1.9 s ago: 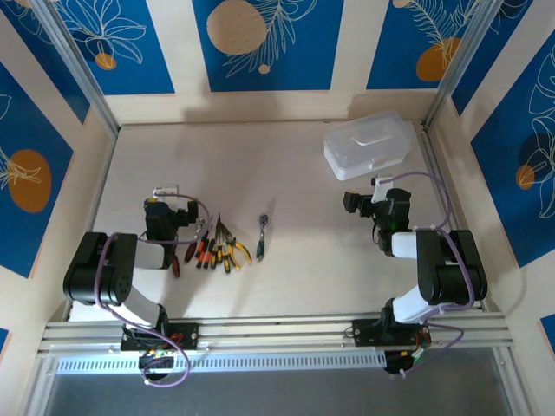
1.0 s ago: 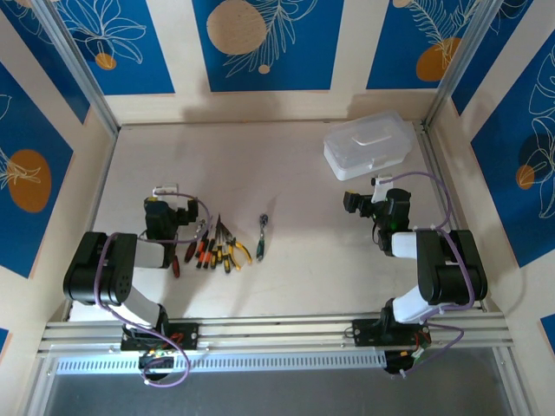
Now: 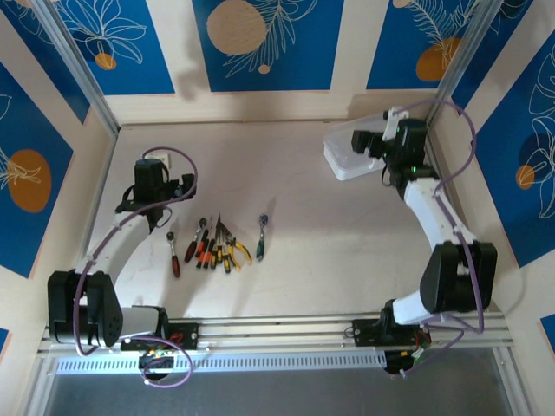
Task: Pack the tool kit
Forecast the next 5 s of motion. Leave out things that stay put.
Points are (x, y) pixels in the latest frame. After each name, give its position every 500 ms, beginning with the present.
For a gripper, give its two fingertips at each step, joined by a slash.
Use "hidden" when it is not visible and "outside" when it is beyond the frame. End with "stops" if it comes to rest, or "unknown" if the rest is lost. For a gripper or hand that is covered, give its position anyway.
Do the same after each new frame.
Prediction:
clear plastic toolbox: (368, 146) (368, 146) (367, 147) (344, 160) (324, 168) (320, 169) (321, 175) (320, 184) (319, 187) (318, 190) (315, 190)
robot's left gripper: (157, 184)/(188, 180) (167, 202)/(199, 201) (168, 203)/(199, 202) (182, 200)/(212, 202) (233, 183)/(260, 190) (254, 177)/(280, 186) (257, 172)/(283, 180) (258, 171)/(284, 179) (248, 181)/(275, 189) (239, 194)/(267, 202) (242, 193)/(270, 200)
robot's right gripper: (361, 135)/(392, 136) (383, 109)/(411, 114) (383, 124)/(410, 129) (372, 154)/(397, 162) (332, 183)/(360, 186) (336, 124)/(360, 124) (321, 152)/(343, 149) (322, 191)/(347, 189) (317, 174)/(342, 171) (322, 177)/(335, 176) (328, 181)/(344, 185)

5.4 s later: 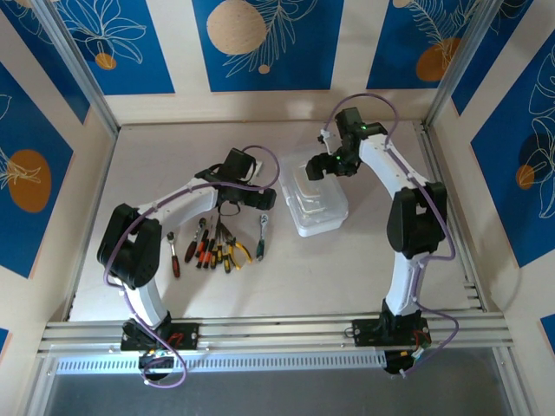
clear plastic toolbox: (313, 191) (314, 191) (319, 189) (323, 187) (325, 187) (327, 188) (324, 188) stops
robot's left gripper: (243, 193)/(270, 200) (243, 193)/(270, 200) (243, 193)/(270, 200) (243, 192)/(270, 199) (244, 189)/(271, 197) (244, 189)/(271, 197) (244, 189)/(271, 197) (245, 189)/(272, 197) (275, 163)/(300, 166) (298, 180)/(319, 174) (304, 177)/(324, 170)
robot's right gripper: (312, 178)/(334, 174) (313, 181)/(331, 176) (321, 176)/(338, 176) (336, 179)/(346, 186) (339, 180)/(348, 188) (340, 181)/(351, 191) (344, 184)/(357, 195) (346, 187)/(363, 201) (350, 172)/(369, 183) (341, 172)/(351, 178) (335, 172)/(342, 176)

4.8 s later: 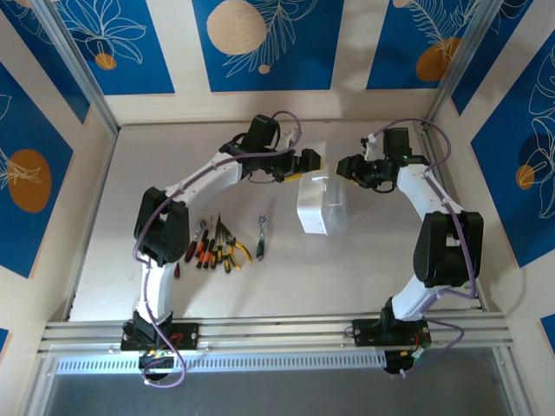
robot's left gripper: (303, 176)/(322, 169) (306, 175)/(326, 167) (308, 174)/(328, 165) (310, 172)/(327, 163) (311, 172)/(327, 163) (314, 170)/(329, 161) (319, 172)/(331, 166) (306, 176)/(314, 171) (304, 178)/(311, 173) (297, 198)/(307, 189) (285, 195)/(301, 188)
robot's right gripper: (336, 173)/(345, 177) (332, 170)/(336, 172) (332, 169)/(335, 170) (334, 168)/(337, 169) (335, 167)/(338, 168) (337, 167)/(339, 168) (335, 167)/(337, 168) (325, 167)/(327, 168) (322, 166)/(324, 167) (319, 173)/(320, 173) (319, 163)/(340, 167)

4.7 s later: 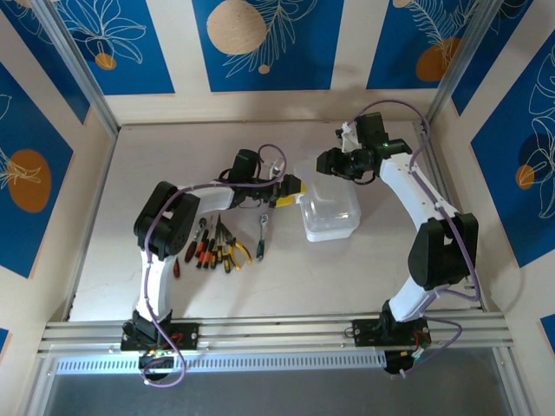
robot's left gripper: (293, 200)/(305, 191) (277, 194)/(296, 190) (239, 185)/(266, 188) (234, 190)/(262, 194) (249, 180)/(275, 182) (274, 171)/(298, 173) (296, 170)/(317, 171) (304, 168)/(324, 169) (309, 171)/(328, 171) (314, 166)/(332, 165) (317, 162)/(335, 162)
robot's right gripper: (319, 169)/(330, 171) (322, 170)/(349, 172) (326, 185)/(350, 184) (327, 186)/(347, 185) (332, 181)/(349, 184) (335, 180)/(350, 186) (334, 180)/(348, 186) (335, 179)/(348, 186) (333, 177)/(351, 187) (338, 168)/(366, 168) (332, 214)/(363, 200)

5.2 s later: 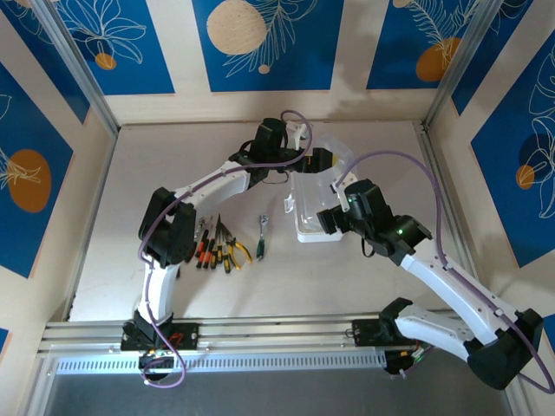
clear plastic toolbox: (325, 191) (324, 190) (323, 188) (323, 188) (325, 188) (330, 187) (338, 188) (343, 192) stops
robot's left gripper: (318, 162)/(336, 162) (320, 161)/(338, 161) (307, 161)/(327, 164) (263, 185)/(287, 188) (269, 197)/(292, 200) (272, 197)/(294, 199) (273, 198)/(295, 200) (273, 198)/(295, 200) (272, 198)/(295, 200) (236, 177)/(262, 177) (174, 213)/(206, 211)
robot's right gripper: (327, 211)/(359, 196) (322, 210)/(352, 194) (335, 202)/(357, 192) (338, 201)/(360, 192) (342, 201)/(364, 193) (351, 197)/(374, 193) (371, 196)/(394, 201) (380, 199)/(405, 210) (382, 203)/(412, 217) (352, 191)/(383, 195) (295, 195)/(324, 188)

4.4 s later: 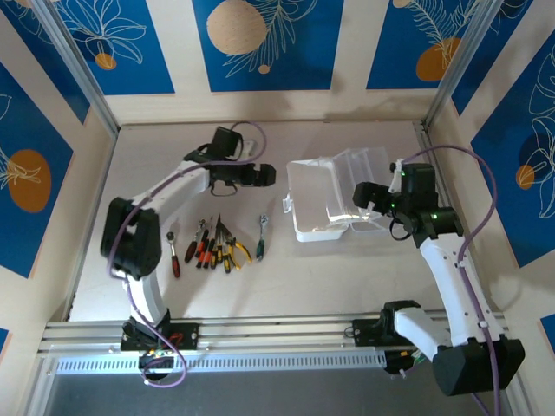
yellow-handled pliers: (236, 247) (236, 247) (236, 247) (236, 247) (236, 247) (236, 247) (240, 232) (264, 197) (278, 189) (289, 187) (299, 185)
robot's left gripper: (248, 180)/(273, 180) (186, 209)/(216, 209) (166, 230)/(190, 226) (206, 235)/(225, 236) (226, 251)/(235, 251) (230, 249)/(235, 250) (234, 239)/(236, 239) (262, 195)/(264, 195) (283, 187)/(284, 187) (289, 187)/(290, 188) (268, 175)/(290, 182)
robot's right gripper: (362, 193)/(393, 200) (299, 194)/(328, 188) (291, 199)/(319, 191) (288, 200)/(316, 192) (293, 210)/(320, 201) (294, 209)/(321, 200) (296, 209)/(323, 201) (294, 196)/(314, 190) (290, 193)/(301, 189) (297, 189)/(297, 188) (308, 191)/(308, 191)

